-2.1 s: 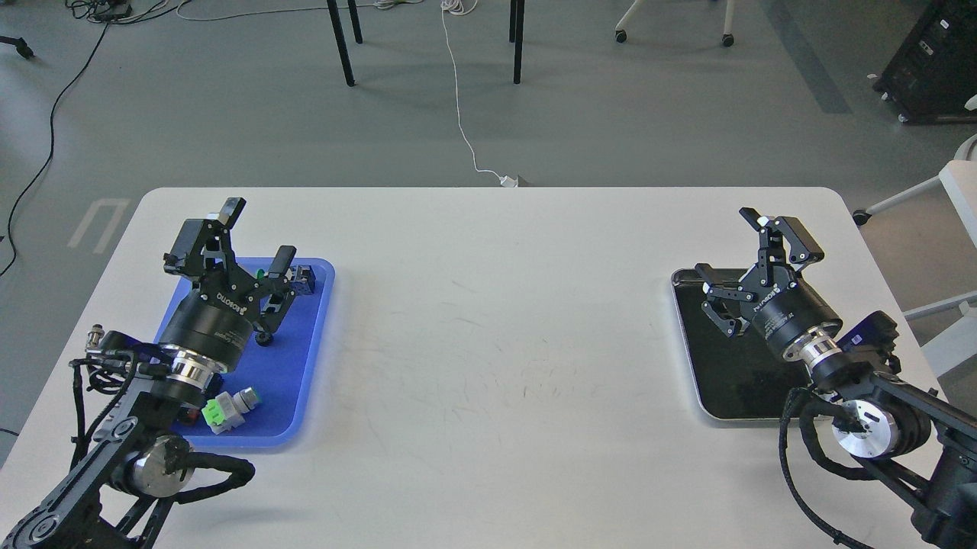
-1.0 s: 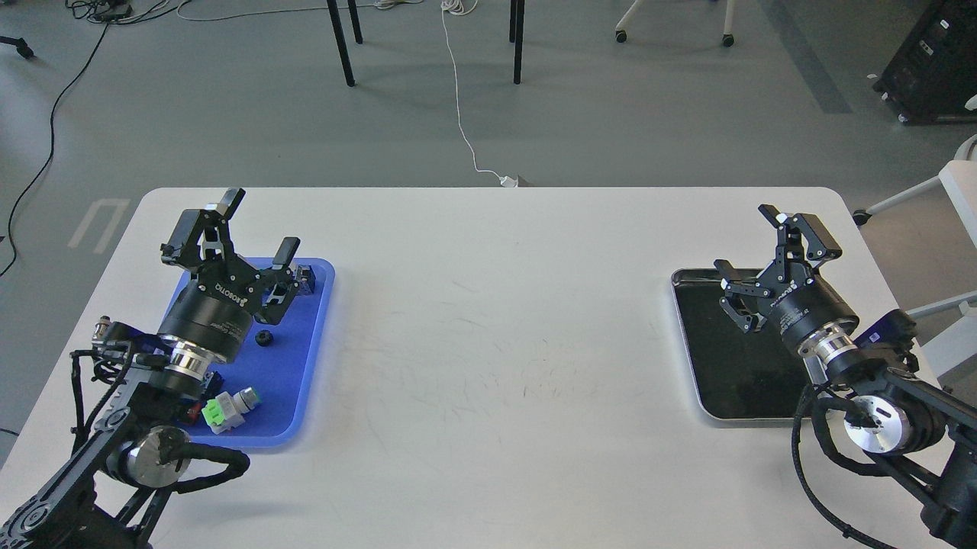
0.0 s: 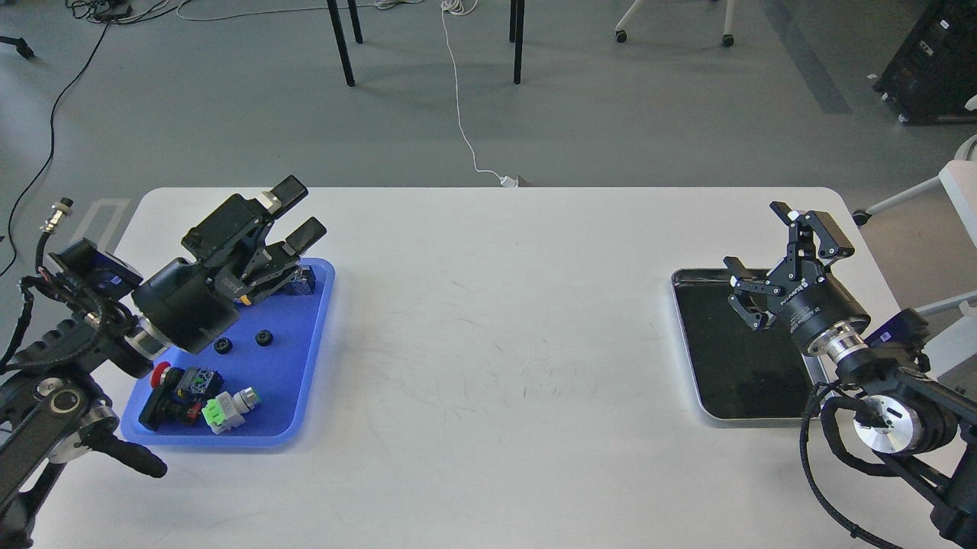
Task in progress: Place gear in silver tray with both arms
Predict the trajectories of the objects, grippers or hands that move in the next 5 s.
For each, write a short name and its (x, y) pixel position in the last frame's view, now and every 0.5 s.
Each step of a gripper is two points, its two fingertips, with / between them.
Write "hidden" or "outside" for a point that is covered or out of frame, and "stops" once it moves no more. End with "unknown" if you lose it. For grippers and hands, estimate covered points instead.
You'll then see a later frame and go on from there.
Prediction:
small black gear: (223, 345) (223, 345) (223, 345) (223, 345) (223, 345) (223, 344) (225, 340) (294, 291) (396, 242) (501, 284) hidden
robot's left gripper: (301, 189)/(318, 226) (323, 292)/(285, 267) (255, 327)/(219, 293) (225, 347)/(195, 321) (229, 354)/(203, 332) (236, 353)/(212, 334) (229, 343)/(220, 336) (275, 307)/(266, 298) (416, 233)/(410, 221) (525, 309)/(520, 296) (536, 338)/(532, 325)
robot's right gripper: (773, 204)/(729, 254) (768, 206)/(725, 256) (771, 199)/(727, 250) (774, 198)/(729, 249) (774, 199)/(730, 250) (774, 198)/(730, 249) (775, 198)/(730, 250) (777, 195)/(732, 246) (786, 194)/(741, 245) (806, 194)/(761, 245) (822, 193)/(776, 245)

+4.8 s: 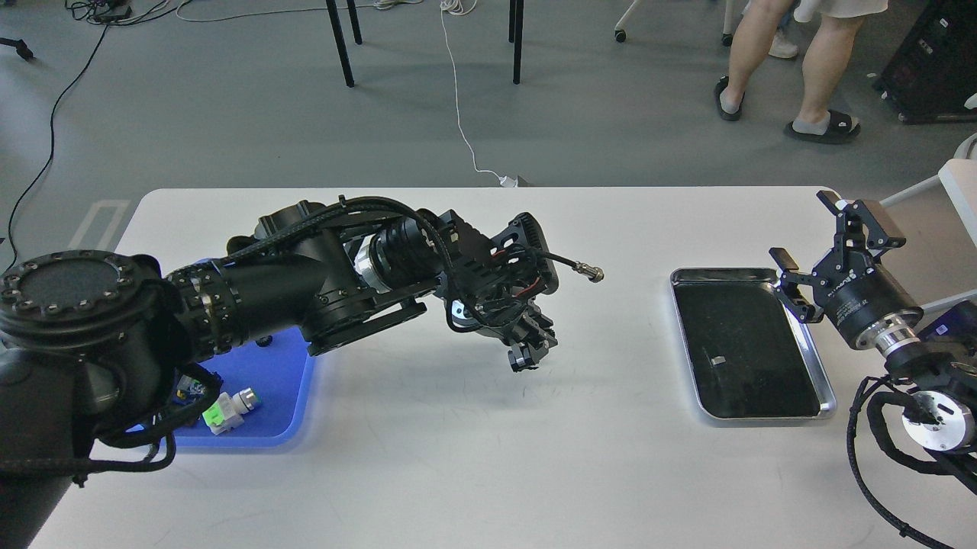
robot's left gripper: (554, 345)/(550, 331) (532, 341)/(529, 327) (563, 384)/(560, 369) (539, 413)/(536, 387) (567, 412)/(554, 352) (607, 234)/(568, 240) (392, 118)/(409, 172) (258, 123)/(313, 173) (231, 141)/(290, 189) (209, 134)/(272, 181) (204, 135)/(268, 181)
robot's right gripper: (821, 193)/(776, 245) (822, 194)/(776, 245) (822, 195)/(777, 247) (821, 196)/(776, 247) (822, 194)/(776, 246) (818, 195)/(773, 247) (819, 187)/(773, 239) (842, 166)/(790, 218) (790, 122)/(757, 181) (595, 227)/(629, 229) (535, 365)/(563, 320)

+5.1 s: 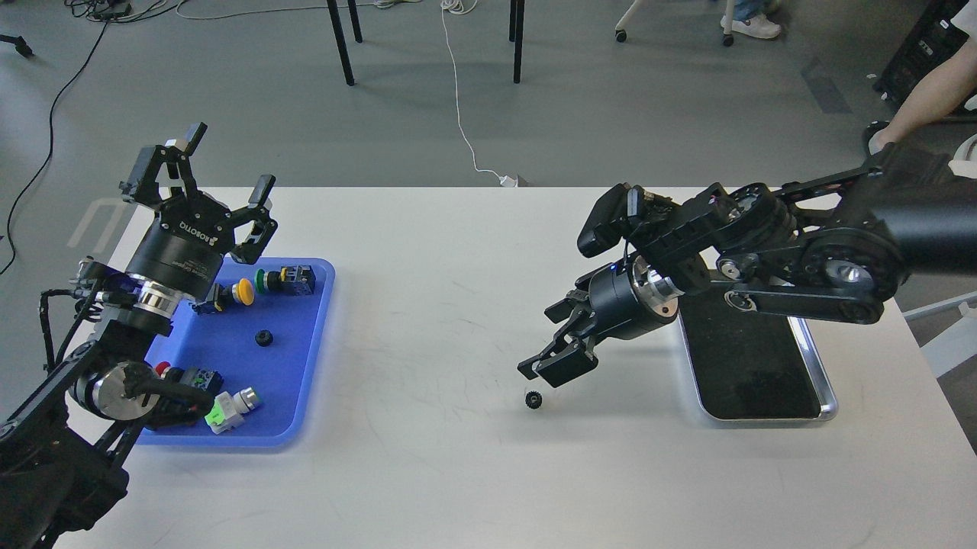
small black gear: (533, 400) (533, 400) (533, 400) (533, 400) (533, 400) (533, 399) (533, 398) (527, 388) (639, 276) (747, 296) (747, 318)
robot's right gripper: (530, 369)/(556, 320) (523, 412)/(535, 354) (533, 420)/(540, 375) (535, 418)/(540, 385) (529, 420)/(533, 387) (534, 419)/(538, 391) (535, 406)/(537, 395) (531, 400)/(532, 391) (632, 272)/(636, 263) (753, 297)/(758, 290) (744, 325)/(752, 315)

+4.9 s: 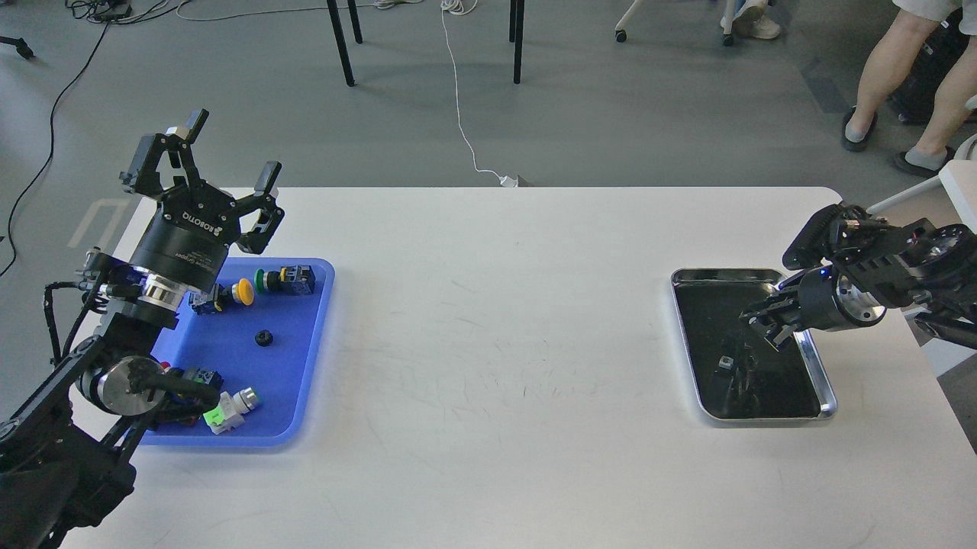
small black gear: (750, 317) (727, 325) stops
small black gear: (264, 337) (264, 337) (264, 337) hidden hidden (264, 337) (264, 337) (265, 337) (268, 338) (294, 278) (435, 268)
robot's left gripper: (202, 116)/(271, 163) (202, 116)/(271, 163) (203, 117)/(272, 164) (223, 85)/(286, 138) (370, 259)/(343, 269) (271, 323)/(237, 287) (278, 346)/(254, 322) (275, 346)/(253, 324) (269, 345)/(263, 339) (292, 290)/(286, 283) (452, 268)/(448, 257)
robot's right gripper: (747, 324)/(753, 315) (724, 337)/(753, 298) (672, 218)/(715, 204) (717, 105)/(702, 157) (747, 151)/(701, 202) (745, 163)/(700, 214) (743, 166)/(699, 217) (742, 167)/(698, 218) (742, 166)/(698, 218) (750, 164)/(706, 215) (770, 157)/(724, 210)

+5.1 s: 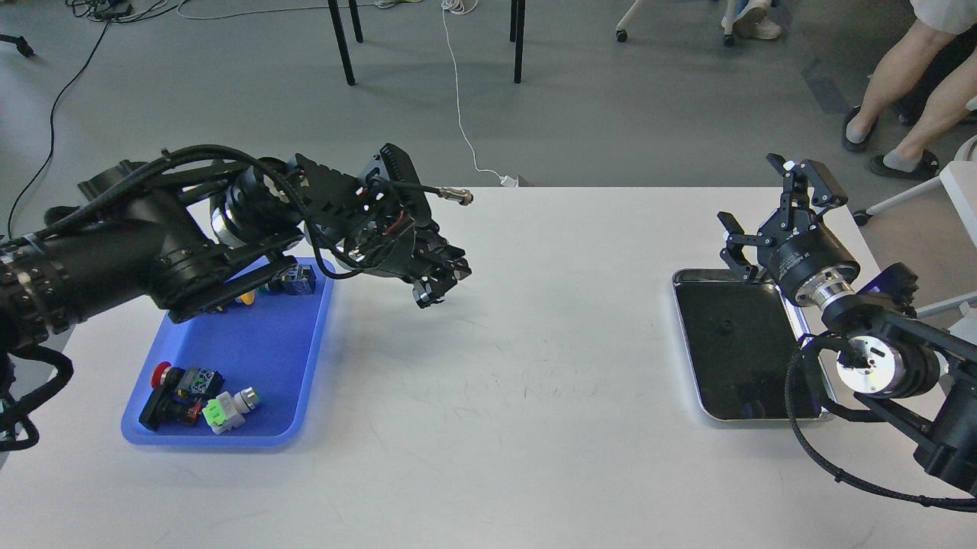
small black gear: (461, 268) hidden hidden hidden (514, 374) stops
robot's left gripper: (472, 274)/(468, 264) (561, 334)/(559, 322) (544, 356)/(542, 343) (518, 381)/(517, 367) (521, 399)/(517, 347) (600, 321)/(568, 273) (422, 173)/(416, 213) (237, 180)/(282, 226) (215, 176)/(266, 221) (202, 166)/(257, 210) (205, 167)/(261, 211)
robot's right gripper: (771, 157)/(725, 210) (776, 162)/(730, 214) (776, 164)/(730, 216) (775, 170)/(730, 222) (775, 170)/(730, 222) (781, 167)/(735, 220) (774, 169)/(729, 222) (737, 178)/(705, 232) (543, 252)/(582, 255) (491, 365)/(520, 317) (519, 375)/(544, 327)

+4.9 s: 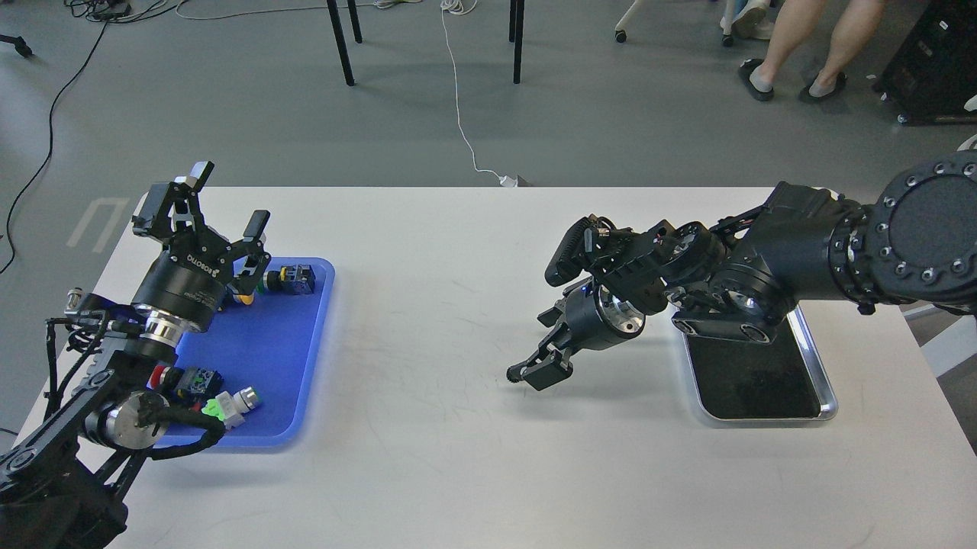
small black gear: (514, 374) (514, 374) (514, 374) (514, 374) (514, 374) (514, 374) (512, 375) (509, 366) (515, 319) (598, 292) (720, 305)
robot's right gripper: (519, 374)/(544, 326) (521, 382)/(545, 333) (504, 398)/(520, 343) (506, 408)/(522, 354) (503, 409)/(519, 358) (503, 398)/(514, 366) (507, 386)/(510, 377) (506, 382)/(509, 373) (491, 321)/(494, 312) (556, 296)/(559, 287) (719, 314)/(723, 304)

